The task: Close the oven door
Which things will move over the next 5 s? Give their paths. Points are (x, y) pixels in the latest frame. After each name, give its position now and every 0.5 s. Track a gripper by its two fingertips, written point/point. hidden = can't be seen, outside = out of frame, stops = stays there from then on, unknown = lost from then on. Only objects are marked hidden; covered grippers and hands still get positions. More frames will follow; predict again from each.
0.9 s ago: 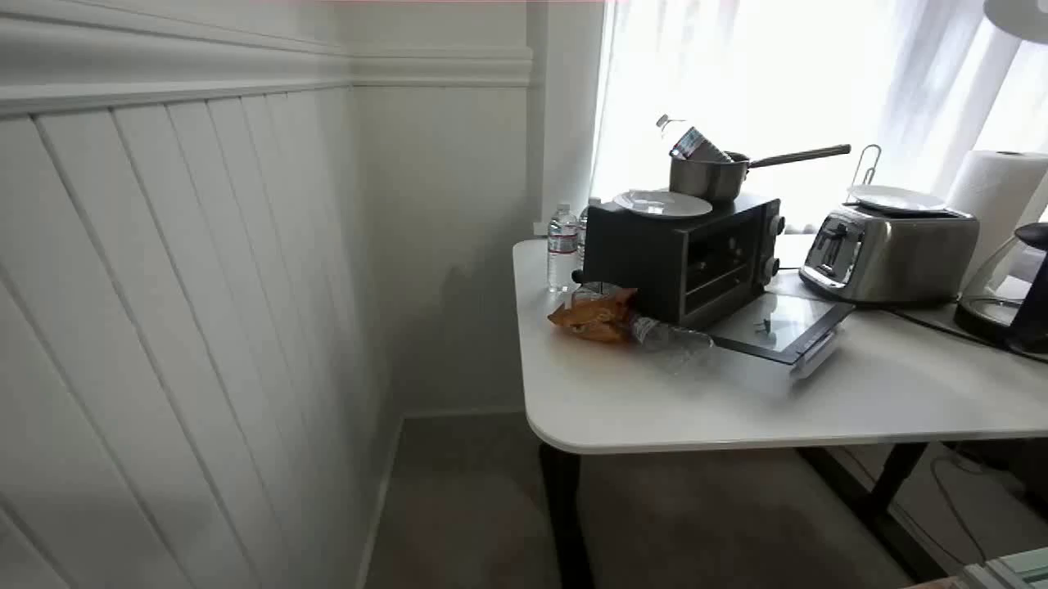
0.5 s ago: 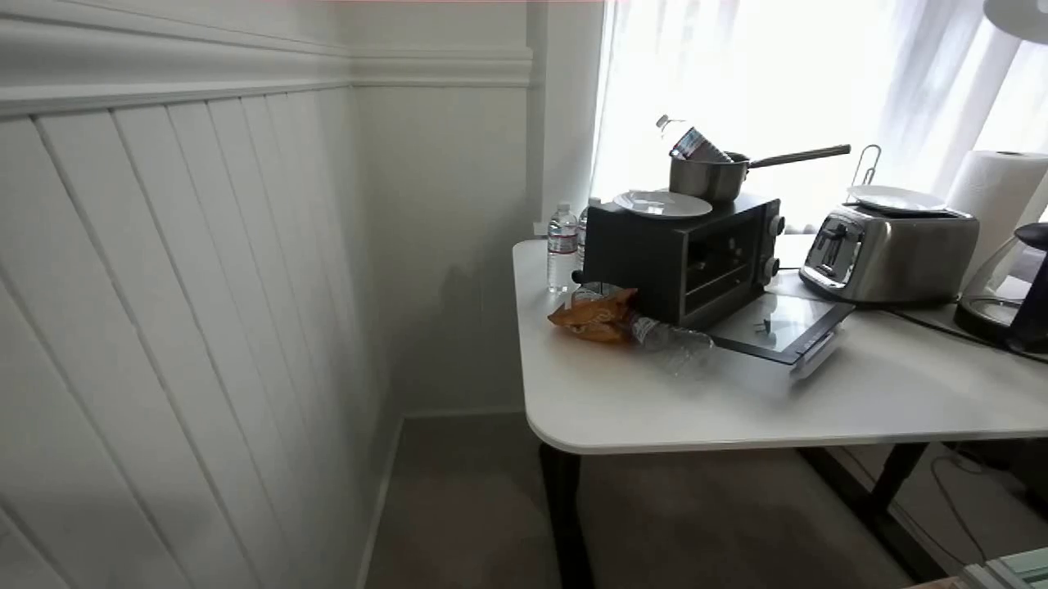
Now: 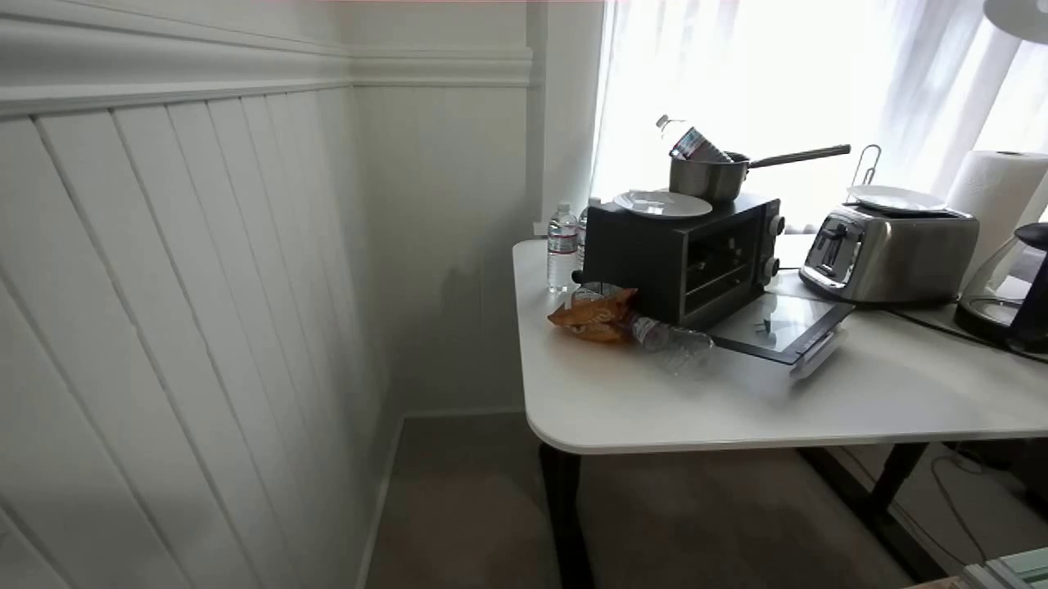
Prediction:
gripper: outside outside outside/(1042, 171) (1033, 256)/(1016, 240) (1026, 267)/(1009, 250) (976, 280)/(950, 261) (920, 290)/(897, 277) (882, 304)/(878, 302) (866, 314)/(865, 314) (857, 313)/(856, 313) (857, 306)/(856, 306)

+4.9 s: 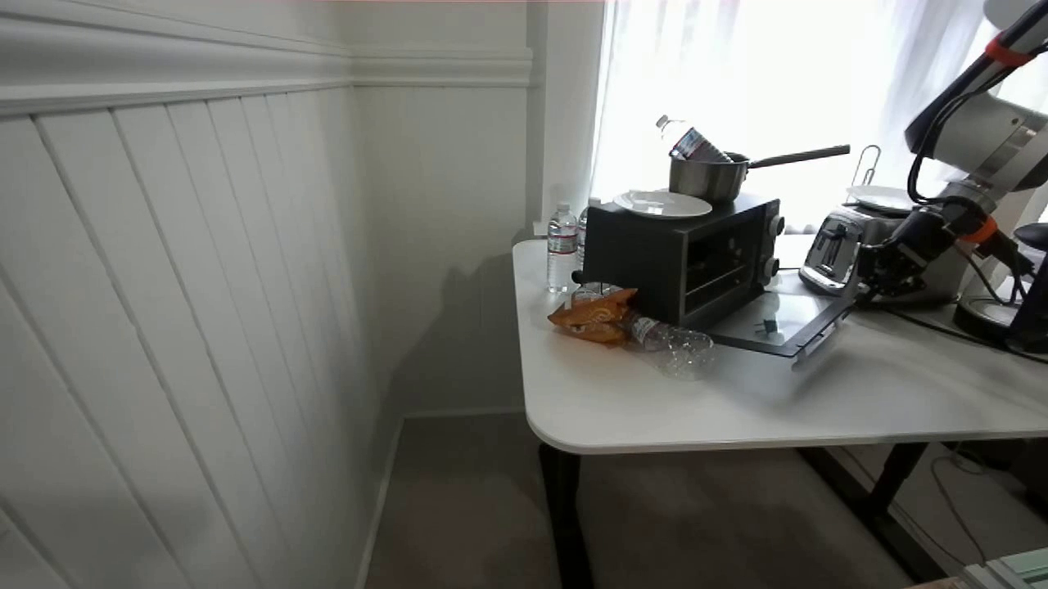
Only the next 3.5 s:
toaster oven door: (786, 321) (783, 299) (772, 282) (750, 270) (735, 264) stops
gripper: (857, 308)/(856, 308) (848, 278)/(847, 277) (832, 252)/(831, 251) (811, 241)/(811, 240) (799, 241)/(799, 240) (831, 243)/(828, 238) (885, 206)/(869, 190) (919, 118)/(892, 107)

